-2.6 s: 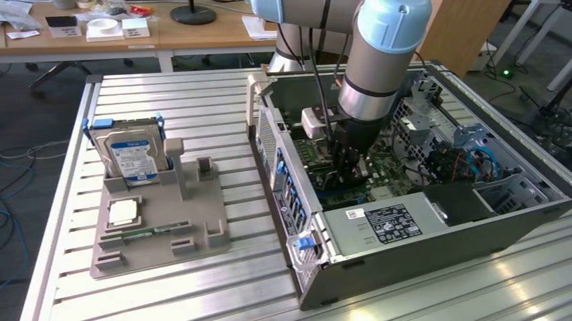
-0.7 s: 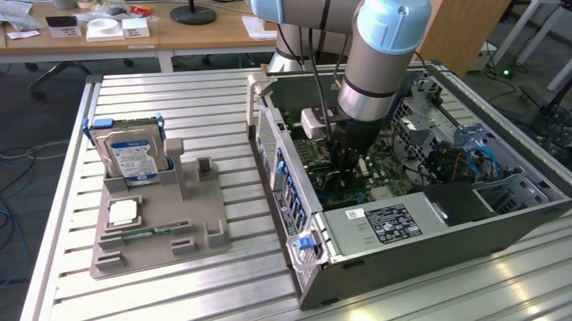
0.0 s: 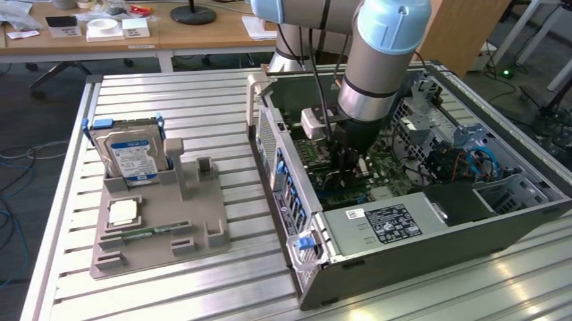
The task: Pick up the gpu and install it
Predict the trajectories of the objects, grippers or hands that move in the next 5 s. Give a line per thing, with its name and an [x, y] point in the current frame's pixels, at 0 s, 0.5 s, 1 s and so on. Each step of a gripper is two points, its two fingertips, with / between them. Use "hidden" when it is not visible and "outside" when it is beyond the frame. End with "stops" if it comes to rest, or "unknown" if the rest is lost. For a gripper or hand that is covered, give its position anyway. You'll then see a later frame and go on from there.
gripper: [332, 174]/[340, 189] [333, 172]/[340, 187] [334, 168]/[342, 183] [336, 163]/[344, 178] [338, 158]/[346, 173] [340, 153]/[348, 168] [341, 148]/[350, 163] [342, 145]/[351, 160] stops

